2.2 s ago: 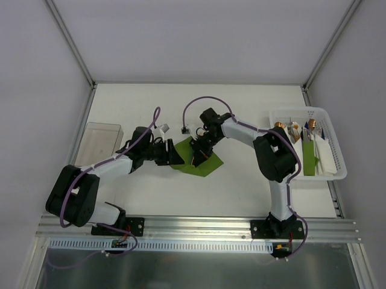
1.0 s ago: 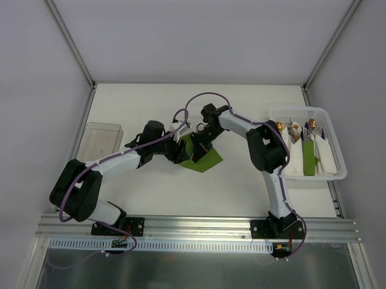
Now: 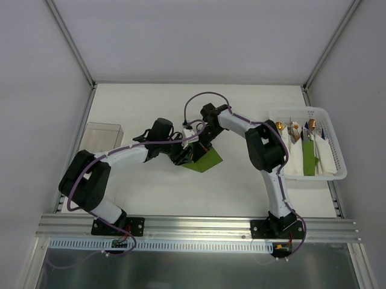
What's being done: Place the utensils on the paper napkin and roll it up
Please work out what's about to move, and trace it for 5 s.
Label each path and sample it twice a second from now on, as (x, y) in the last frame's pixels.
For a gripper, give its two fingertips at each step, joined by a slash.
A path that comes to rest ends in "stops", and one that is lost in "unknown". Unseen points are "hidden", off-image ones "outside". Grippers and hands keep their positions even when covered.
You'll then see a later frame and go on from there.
green paper napkin: (196, 154) (196, 154) (196, 154) (196, 154) (197, 155) (197, 162) (198, 170) stops
orange plastic knife: hidden hidden hidden hidden hidden (195, 149) (196, 156) (197, 158) hidden hidden hidden
robot's left gripper: (189, 154)/(192, 161) (190, 157)/(192, 163) (192, 159)/(193, 164) (194, 163)/(194, 163) (195, 170)/(195, 170) (197, 183)/(197, 183) (198, 195)/(198, 196) (195, 190)/(195, 190) (196, 181)/(196, 181) (195, 176)/(196, 176) (195, 175)/(195, 175)
robot's right gripper: (194, 162)/(194, 162) (194, 162)/(194, 162) (194, 162)/(194, 162) (194, 163)/(194, 163) (198, 159)/(199, 158) (204, 159)/(206, 158) (207, 163)/(209, 163) (208, 165)/(210, 164) (208, 166)/(210, 165) (209, 168)/(211, 168) (206, 171)/(206, 172)

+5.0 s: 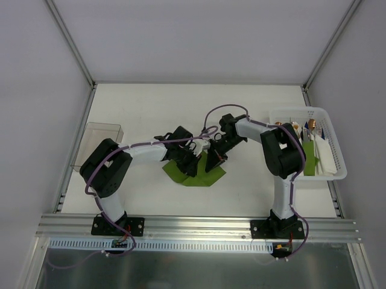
robot's left gripper: (195, 175)/(195, 175) (195, 174)/(195, 175) (195, 174)/(196, 175) (199, 173)/(200, 174) (200, 174)/(201, 175) (201, 174)/(202, 175) (201, 174)/(202, 175) (197, 168)/(201, 171) (187, 175)/(190, 176) (192, 173)/(194, 173) (194, 167)/(196, 166)
robot's right gripper: (206, 171)/(206, 172) (206, 182)/(206, 182) (214, 162)/(214, 162) (219, 163)/(219, 163) (214, 180)/(214, 180) (208, 180)/(208, 180) (205, 182)/(205, 182) (204, 181)/(204, 181) (198, 177)/(198, 177) (204, 179)/(204, 179) (205, 179)/(205, 179)

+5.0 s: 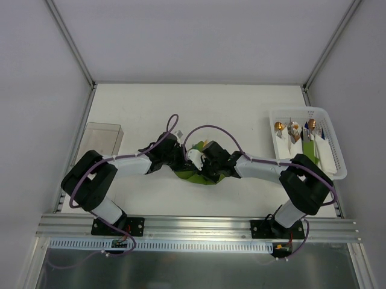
robot's left gripper: (194, 168)/(196, 167) (193, 165)/(194, 164) (195, 163)/(196, 162) (198, 163)/(199, 162) (193, 159)/(194, 159) (196, 174)/(197, 173) (196, 177)/(196, 177) stops
robot's right gripper: (205, 179)/(205, 179) (205, 178)/(205, 178) (205, 178)/(205, 178) (205, 178)/(205, 178) (199, 174)/(199, 174) (204, 177)/(204, 177) (204, 177)/(204, 177) (205, 174)/(205, 174) (222, 161)/(226, 159) (223, 169)/(229, 168) (230, 168)/(237, 168)

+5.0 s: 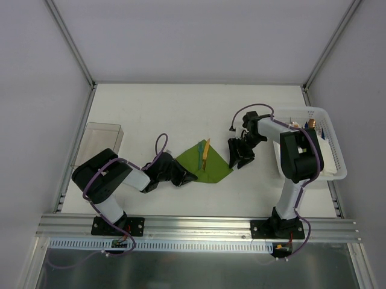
green paper napkin: (203, 164) (203, 164) (201, 164) (198, 162) (195, 162) stops
robot's left gripper: (196, 177)/(196, 176) (196, 177)/(196, 176) (196, 176)/(196, 176) (196, 176)/(197, 175) (197, 175)/(197, 175) (197, 175)/(197, 175) (192, 173)/(193, 172) (183, 171)/(186, 169) (190, 169)/(193, 168) (196, 168)/(199, 167) (195, 168)/(197, 167)
robot's right gripper: (230, 168)/(237, 168) (225, 172)/(232, 172) (219, 166)/(222, 167) (210, 163)/(210, 163) (199, 165)/(199, 165) (195, 165)/(195, 165) (194, 166)/(194, 166) (191, 164)/(193, 166) (187, 161)/(192, 164) stops

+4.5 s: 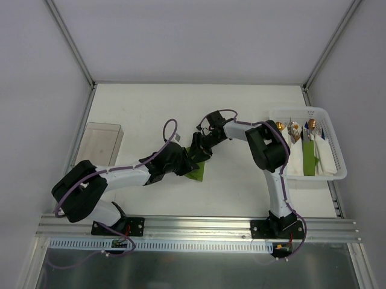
robot's left gripper: (196, 168)/(199, 167) (195, 168)/(197, 167) (189, 170)/(191, 170) (190, 170)/(190, 170) (191, 170)/(191, 170) (192, 170)/(192, 169) (194, 166)/(196, 165) (194, 168)/(195, 168) stops
robot's right gripper: (186, 159)/(191, 163) (186, 158)/(191, 163) (186, 158)/(190, 162) (187, 152)/(189, 153) (195, 156)/(195, 156) (196, 161)/(196, 161) (196, 162)/(196, 162) (196, 164)/(196, 164) (196, 163)/(197, 163) (195, 153)/(196, 153) (199, 156)/(199, 156)

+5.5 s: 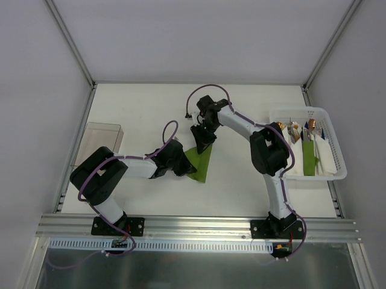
robot's left gripper: (196, 171)/(196, 171) (196, 171)/(196, 171) (196, 171)/(196, 170) (196, 167)/(196, 167) (202, 163)/(203, 163) (196, 170)/(197, 170) (194, 173)/(194, 173) (202, 160)/(203, 160) (200, 170)/(200, 170) stops
robot's right gripper: (199, 153)/(200, 153) (200, 163)/(200, 163) (201, 158)/(202, 158) (202, 158)/(202, 157) (202, 157)/(203, 157) (203, 157)/(203, 157) (203, 157)/(203, 157) (203, 157)/(203, 157) (203, 157)/(203, 157) (205, 147)/(207, 147) (206, 146)/(207, 147)

